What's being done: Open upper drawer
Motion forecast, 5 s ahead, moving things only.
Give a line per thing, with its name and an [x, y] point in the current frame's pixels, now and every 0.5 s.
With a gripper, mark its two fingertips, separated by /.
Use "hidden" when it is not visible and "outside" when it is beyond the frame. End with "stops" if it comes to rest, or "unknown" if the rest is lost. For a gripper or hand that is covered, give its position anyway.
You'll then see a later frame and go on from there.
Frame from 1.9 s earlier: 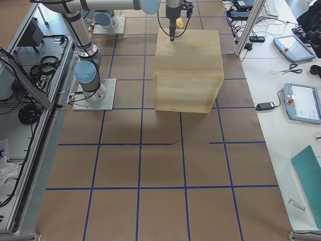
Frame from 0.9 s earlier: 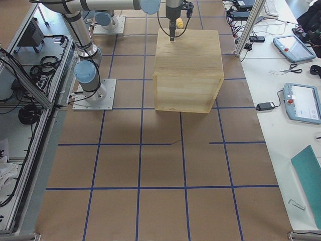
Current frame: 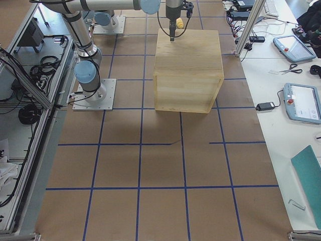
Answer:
right gripper: outside outside outside outside [190, 30]/[189, 27] [188, 32]/[188, 29] [187, 35]/[186, 32] stops

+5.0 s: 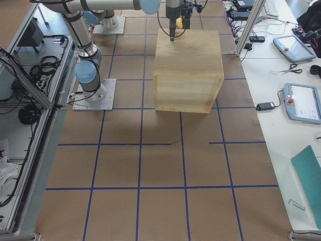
wooden upper drawer: hidden hidden hidden hidden [189, 40] [189, 39] [189, 37] [189, 34] [189, 32] [188, 30] [188, 29]
right gripper: [187, 36]/[186, 33] [187, 37]/[186, 34] [187, 37]/[187, 34] [187, 36]/[187, 34] [188, 35]/[187, 33] [189, 34]/[188, 31] [190, 31]/[189, 29] [191, 29]/[190, 27] [192, 27]/[191, 24] [192, 25]/[191, 23] [192, 24]/[191, 22]

